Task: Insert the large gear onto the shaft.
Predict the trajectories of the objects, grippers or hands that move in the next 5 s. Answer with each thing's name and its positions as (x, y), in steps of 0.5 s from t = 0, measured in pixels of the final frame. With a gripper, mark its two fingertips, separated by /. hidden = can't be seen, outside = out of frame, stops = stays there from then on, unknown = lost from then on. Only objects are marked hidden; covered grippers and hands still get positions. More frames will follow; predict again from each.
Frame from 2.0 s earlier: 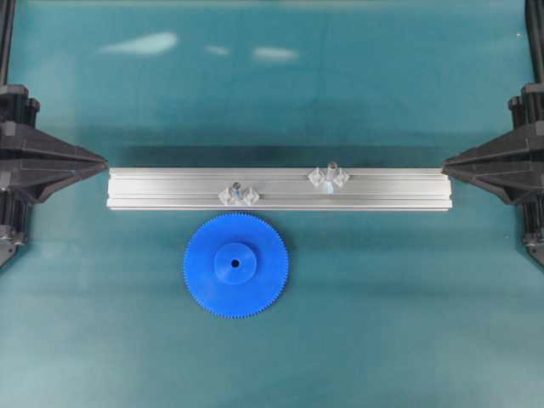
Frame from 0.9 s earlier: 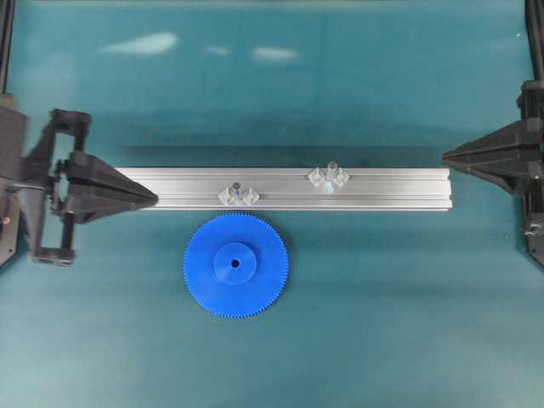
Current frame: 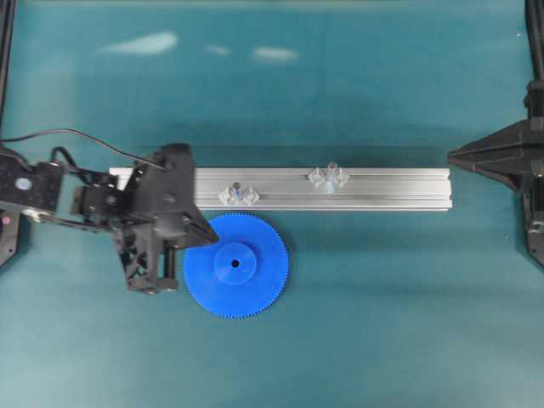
left gripper: (218, 237)/(218, 242) (231, 246)/(230, 251) (237, 252)/(236, 258) (235, 255)/(235, 260) (236, 257)/(235, 262) (236, 257)/(235, 262) (237, 240)/(235, 278) (238, 232)/(236, 278) (238, 227)/(236, 275) (236, 231)/(234, 279) (235, 235)/(233, 283)
right gripper: (448, 154)/(448, 161) (450, 157)/(450, 163) (453, 159)/(453, 165) stops

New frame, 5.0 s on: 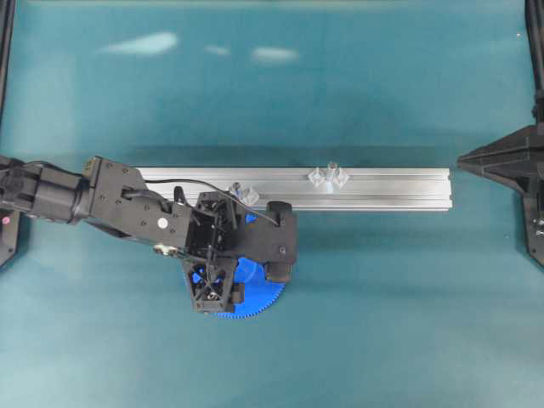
large blue gear: (235, 265) (235, 265) (235, 265) (235, 265) (226, 266) (229, 264) (248, 243) (272, 211) (305, 186) (316, 178) (327, 170)
left gripper: (235, 235)/(233, 283) (233, 237)/(231, 285) (232, 239)/(230, 285) (230, 242)/(228, 283) (225, 246)/(224, 284) (230, 244)/(228, 283) (250, 221)/(247, 262) (275, 188)/(270, 233) (308, 162)/(303, 206) (318, 155)/(314, 198) (328, 147)/(326, 189)

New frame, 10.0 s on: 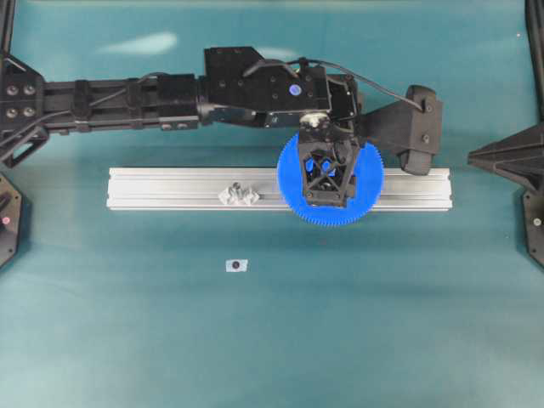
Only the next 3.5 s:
left gripper: (332, 149)/(331, 192) (331, 143)/(328, 189) stops

